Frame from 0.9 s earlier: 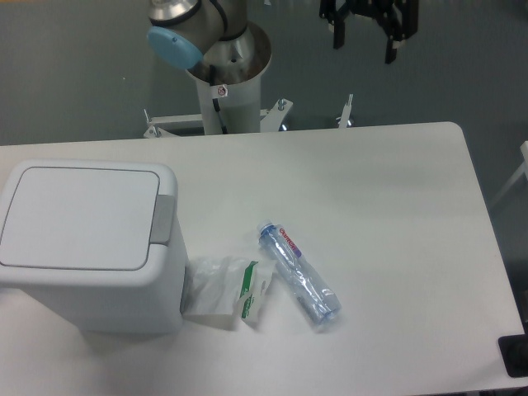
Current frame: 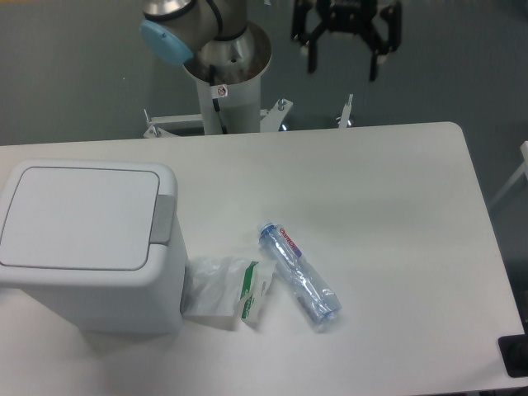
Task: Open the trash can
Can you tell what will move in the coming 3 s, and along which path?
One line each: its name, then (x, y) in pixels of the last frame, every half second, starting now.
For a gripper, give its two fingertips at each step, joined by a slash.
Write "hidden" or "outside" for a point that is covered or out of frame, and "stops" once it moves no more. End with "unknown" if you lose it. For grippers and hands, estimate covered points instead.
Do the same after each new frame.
white trash can lid: (80, 219) (80, 219) (80, 219) (80, 219) (80, 219) (80, 219) (63, 204)
gripper: (371, 78)/(313, 72) (315, 133)/(253, 129) (273, 186)/(208, 180) (250, 215)/(185, 211) (237, 231)/(173, 226) (232, 234)/(169, 229) (233, 237)/(171, 233)

